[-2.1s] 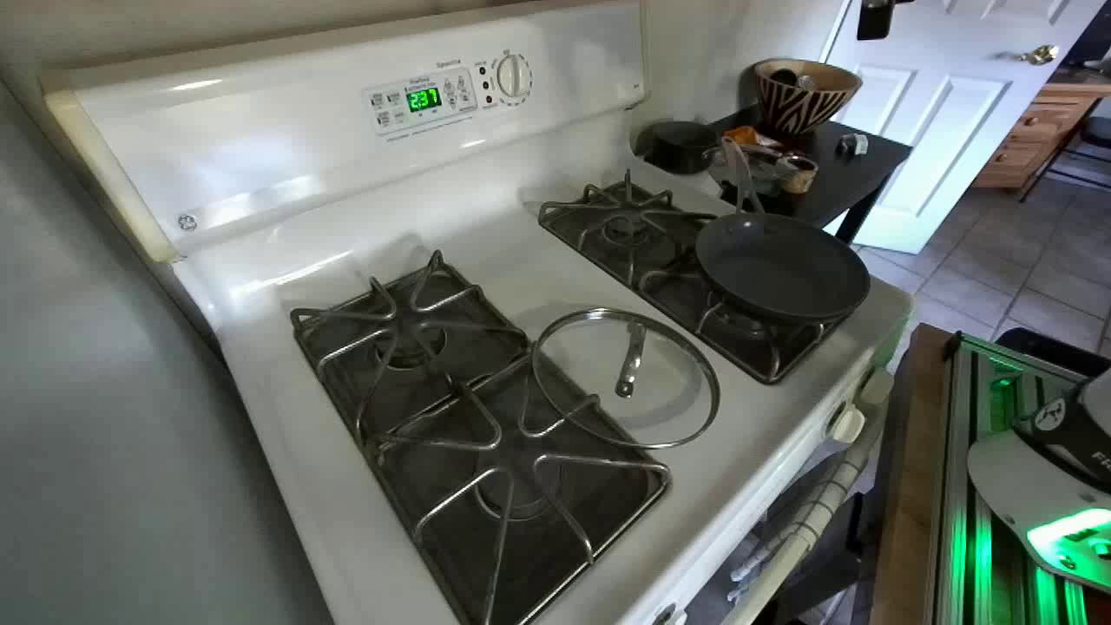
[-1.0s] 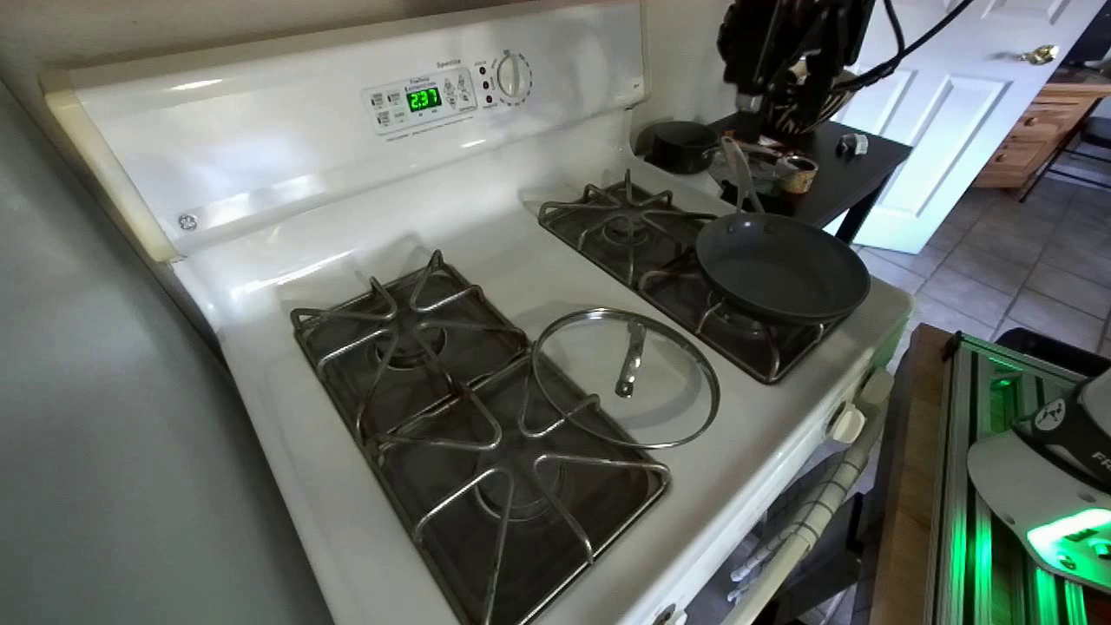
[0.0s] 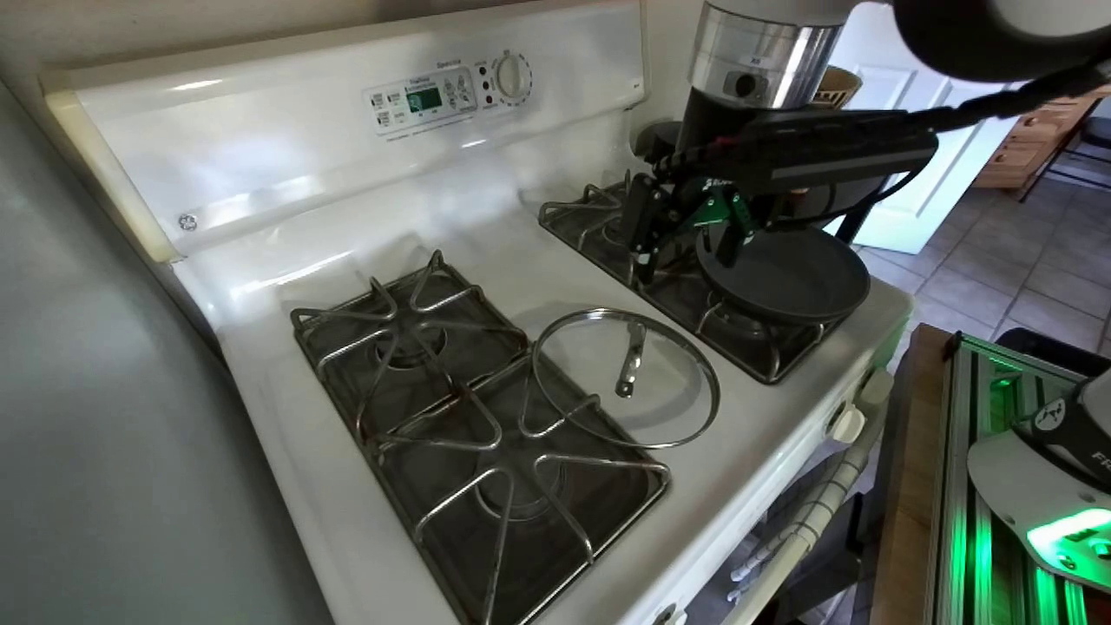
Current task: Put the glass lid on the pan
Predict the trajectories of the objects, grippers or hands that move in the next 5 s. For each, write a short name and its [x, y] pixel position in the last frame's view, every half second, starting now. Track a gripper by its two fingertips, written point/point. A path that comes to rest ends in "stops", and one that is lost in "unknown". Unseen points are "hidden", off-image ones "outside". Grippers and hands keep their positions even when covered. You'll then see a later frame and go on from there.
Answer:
glass lid with metal handle: [627, 377] [627, 377] [627, 377] [627, 377] [625, 374] [624, 371] [624, 365] [625, 358] [625, 356] [626, 348] [627, 339]
gripper: [721, 261]/[647, 277] [705, 289]/[635, 312] [686, 309]/[618, 331] [667, 325]/[604, 341] [647, 339]/[599, 350] [641, 345]/[616, 350] [638, 345]/[623, 348] [632, 338]/[627, 338] [628, 337]/[628, 337] [624, 331]/[624, 331] [613, 316]/[613, 316]

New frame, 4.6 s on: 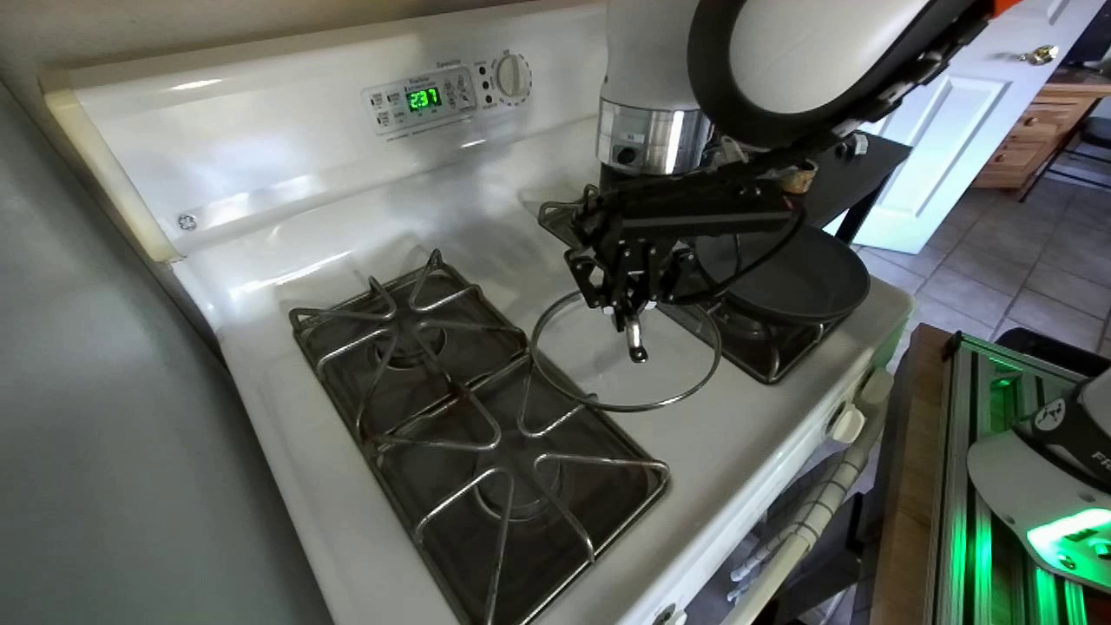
glass lid with metal handle: [627, 345] [627, 337] [625, 331] [625, 327] [625, 317] [636, 304] [652, 290] [681, 275] [726, 260] [755, 244] [778, 244]
gripper: [621, 327]/[621, 327] [612, 315]/[612, 315] [608, 309]/[608, 309] [608, 307]/[608, 307] [608, 299]/[608, 299] [610, 281]/[610, 281] [627, 268]/[627, 268] [671, 257]/[671, 257] [718, 241]/[718, 241] [750, 223]/[750, 223] [781, 231]/[781, 231]

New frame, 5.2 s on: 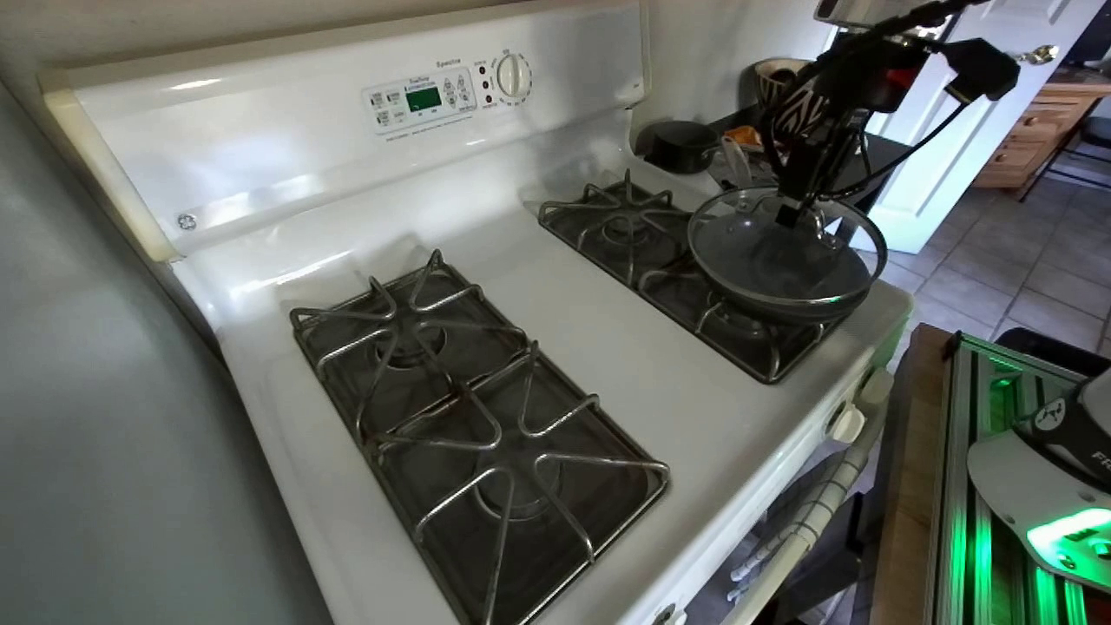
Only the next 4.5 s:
gripper: [786, 227]/[786, 227] [790, 223]/[790, 223] [791, 228]/[791, 228] [793, 231]/[793, 231] [789, 233]/[789, 233] [787, 237]/[787, 237] [789, 238]/[788, 239] [791, 223]/[780, 236] [799, 207]/[781, 230] [828, 177]/[816, 210]

